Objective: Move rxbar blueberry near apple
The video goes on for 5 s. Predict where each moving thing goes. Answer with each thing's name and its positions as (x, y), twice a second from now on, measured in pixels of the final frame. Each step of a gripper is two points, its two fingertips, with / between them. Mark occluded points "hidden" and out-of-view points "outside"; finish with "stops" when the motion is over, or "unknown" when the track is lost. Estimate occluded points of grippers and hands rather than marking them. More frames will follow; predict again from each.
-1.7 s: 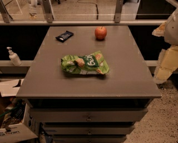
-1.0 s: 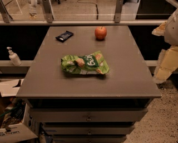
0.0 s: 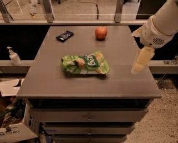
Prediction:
green chip bag: (86, 64) (86, 64) (86, 64) (85, 64) (83, 64) (79, 64) (76, 65) (73, 65) (72, 63) (70, 60) (66, 57)
robot gripper with yellow fingers: (134, 72)/(132, 34) (122, 67)/(121, 35) (115, 66)/(114, 35) (109, 66)/(109, 36) (100, 65)/(102, 36) (91, 63)/(93, 36) (81, 66)/(85, 39) (74, 69)/(80, 42) (73, 67)/(79, 40) (70, 64)/(76, 39) (64, 62)/(72, 37)

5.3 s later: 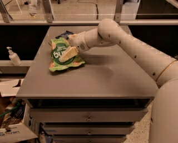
green chip bag: (64, 55) (60, 58) (55, 60) (54, 62) stops
robot gripper with yellow fingers: (61, 60)/(69, 36) (53, 63)/(62, 39) (46, 65)/(55, 42) (48, 65)/(59, 42) (55, 60)/(69, 39) (63, 58)/(78, 37) (66, 57)/(81, 37) (67, 51)/(84, 31) (69, 46)/(86, 26) (65, 46)/(83, 28) (62, 48)/(80, 31)

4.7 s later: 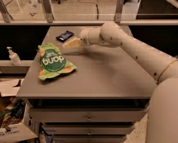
dark blue rxbar blueberry: (65, 36) (65, 36) (65, 36) (65, 36) (65, 36) (63, 36) (61, 35) (60, 35) (61, 36) (61, 36) (65, 38)
robot gripper with yellow fingers: (64, 46)/(82, 28) (61, 49)/(79, 32) (59, 49)/(77, 33) (58, 48)/(76, 33) (57, 47)/(74, 32) (59, 44)/(70, 34) (61, 40)/(66, 36) (63, 38)/(64, 37) (64, 37)/(65, 36) (64, 36)/(65, 35) (69, 37)/(69, 35)

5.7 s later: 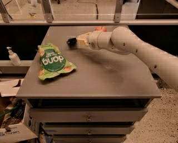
dark blue rxbar blueberry: (72, 41) (79, 41) (86, 41) (92, 41) (97, 41) (98, 43) (98, 43) (98, 43) (99, 42) stops
robot gripper with yellow fingers: (76, 39)/(77, 37) (84, 38)/(85, 37) (91, 38)/(92, 36) (98, 37)/(99, 35) (103, 38)/(104, 37) (105, 41)/(106, 40) (106, 42)/(107, 41) (106, 42)/(107, 40) (106, 40)/(107, 39) (106, 38)/(107, 37) (106, 37)/(107, 36)

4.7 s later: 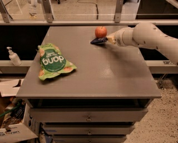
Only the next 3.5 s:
robot gripper with yellow fingers: (107, 38)/(107, 36) (105, 40)/(110, 34) (99, 46)/(118, 29) (97, 48)/(119, 27) (95, 49)/(114, 28) (93, 49)/(112, 28) (91, 50)/(110, 28) (97, 49)/(115, 25)

